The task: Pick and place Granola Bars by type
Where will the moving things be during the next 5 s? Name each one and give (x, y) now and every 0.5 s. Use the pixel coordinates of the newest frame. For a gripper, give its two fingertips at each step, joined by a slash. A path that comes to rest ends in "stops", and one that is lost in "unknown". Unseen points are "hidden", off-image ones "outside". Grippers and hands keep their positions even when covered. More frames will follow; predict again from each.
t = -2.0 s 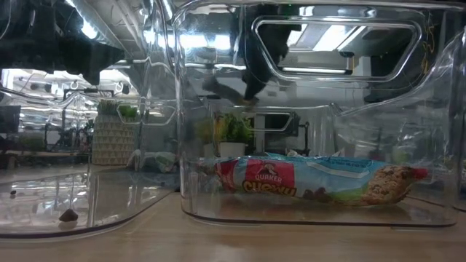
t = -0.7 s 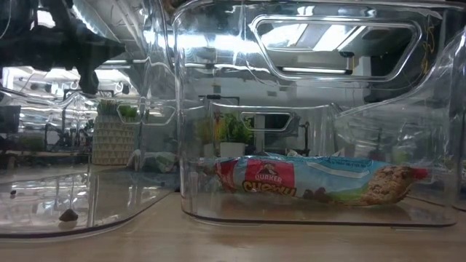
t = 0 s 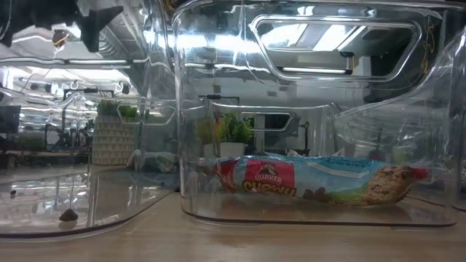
blue and orange granola bar: hidden hidden hidden hidden hidden hidden hidden (138, 9) (126, 40) (107, 91) (99, 127)
robot's left gripper: (123, 9)/outside outside outside outside outside outside outside outside (165, 22)/(165, 20) (152, 90)/(152, 89) (133, 138)/(133, 137)
robot's right gripper: (171, 8)/(171, 8) outside outside outside outside/(192, 5) outside outside outside outside outside outside

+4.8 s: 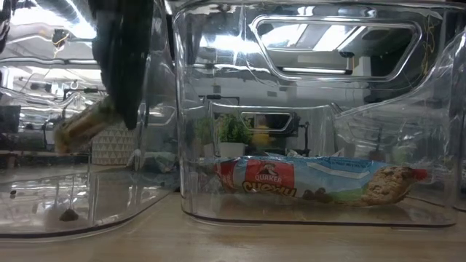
clear plastic bin: (76, 116) (82, 96) (82, 101) (80, 111) stops
blue and orange granola bar: (95, 122) (105, 135) (104, 152) (99, 162) (96, 164) (94, 166) stops
robot's left gripper: (138, 125)/(138, 124) (134, 141)/(134, 139) (132, 139)/(134, 132) (157, 95)/(161, 81) (163, 48)/(167, 36) (174, 27)/(179, 18) (173, 9)/(178, 4) outside (181, 25)/(186, 18) (186, 64)/(188, 59) (188, 101)/(187, 97)

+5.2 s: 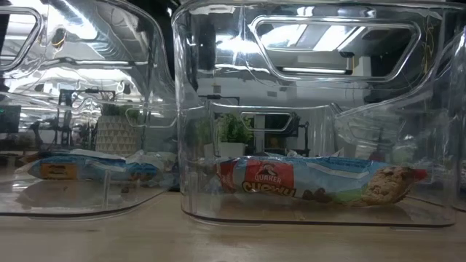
robot's left gripper: (188, 110)/(186, 108) (184, 139)/(179, 138) (184, 155)/(176, 156) (184, 161)/(178, 163) (180, 160)/(178, 161) (196, 122)/(196, 122) (207, 84)/(207, 84) (204, 69)/(204, 68) (197, 42)/(198, 41) (193, 11)/(193, 10) outside

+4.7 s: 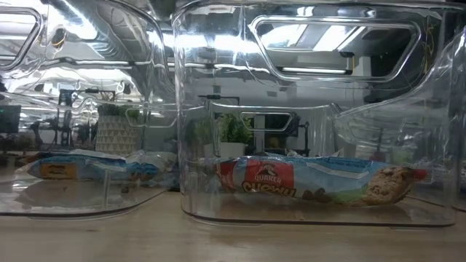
blue and orange granola bar: hidden hidden hidden hidden (66, 2) (79, 31) (80, 70) (67, 112) (58, 171) stops
robot's left gripper: outside outside outside outside outside (108, 47)/(105, 45) (109, 66)/(107, 64) (77, 110)/(75, 108) (67, 122)/(56, 116) (84, 94)/(75, 84) (145, 53)/(146, 46)

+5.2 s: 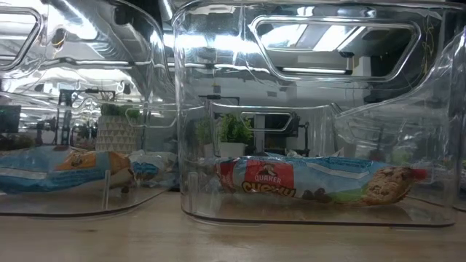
blue and white granola bar: hidden (154, 160) (154, 160) (154, 160) (154, 160) (154, 160) (153, 160) (153, 160) (152, 119) (157, 73) hidden
robot's left gripper: (154, 45)/(156, 39) (149, 51)/(148, 48) (154, 77)/(151, 75) (156, 101)/(151, 100) (156, 134)/(143, 134) (162, 150)/(148, 150) (159, 160)/(145, 161) (154, 161)/(150, 161) (148, 138)/(148, 138) (186, 63)/(186, 62) (188, 46)/(188, 46)

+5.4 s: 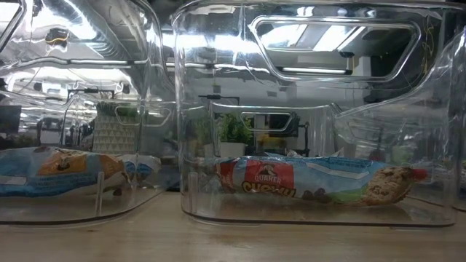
blue and white granola bar: hidden hidden hidden (133, 48) (130, 52) (127, 56) (120, 65) (123, 96) (130, 156) stops
robot's left gripper: (175, 6)/(175, 6) outside outside (146, 48)/(146, 47) (143, 59)/(143, 59) (142, 57)/(142, 57) (135, 66)/(135, 66) (135, 93)/(135, 93) (134, 112)/(130, 109) (171, 62)/(164, 54) (202, 31)/(199, 25)
robot's right gripper: outside outside/(311, 0) outside outside outside (331, 24)/(331, 24) (361, 24)/(361, 24) (359, 62)/(359, 62) stops

